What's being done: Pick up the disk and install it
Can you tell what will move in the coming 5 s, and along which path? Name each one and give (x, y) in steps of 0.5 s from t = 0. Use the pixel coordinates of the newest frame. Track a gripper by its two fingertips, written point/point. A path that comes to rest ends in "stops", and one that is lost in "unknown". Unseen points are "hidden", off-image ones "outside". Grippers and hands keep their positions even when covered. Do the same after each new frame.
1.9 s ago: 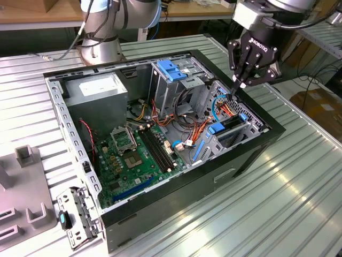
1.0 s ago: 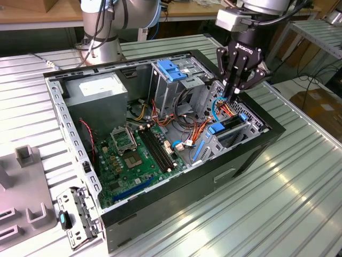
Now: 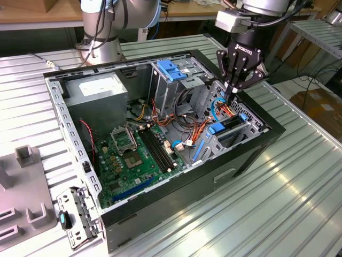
gripper: (229, 98)/(229, 98) (227, 98)/(232, 101) (228, 99)/(231, 101) (228, 101)/(229, 103) (226, 101)/(228, 103) (227, 102)/(229, 104) stops

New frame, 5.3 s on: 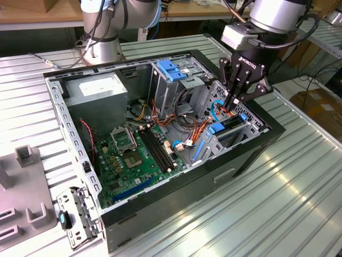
gripper: (229, 106)/(230, 107) (229, 107)/(231, 109) (230, 108)/(232, 110) (231, 110)/(232, 112) (231, 112)/(233, 114) (231, 112)/(233, 114) (230, 113)/(232, 115) stops

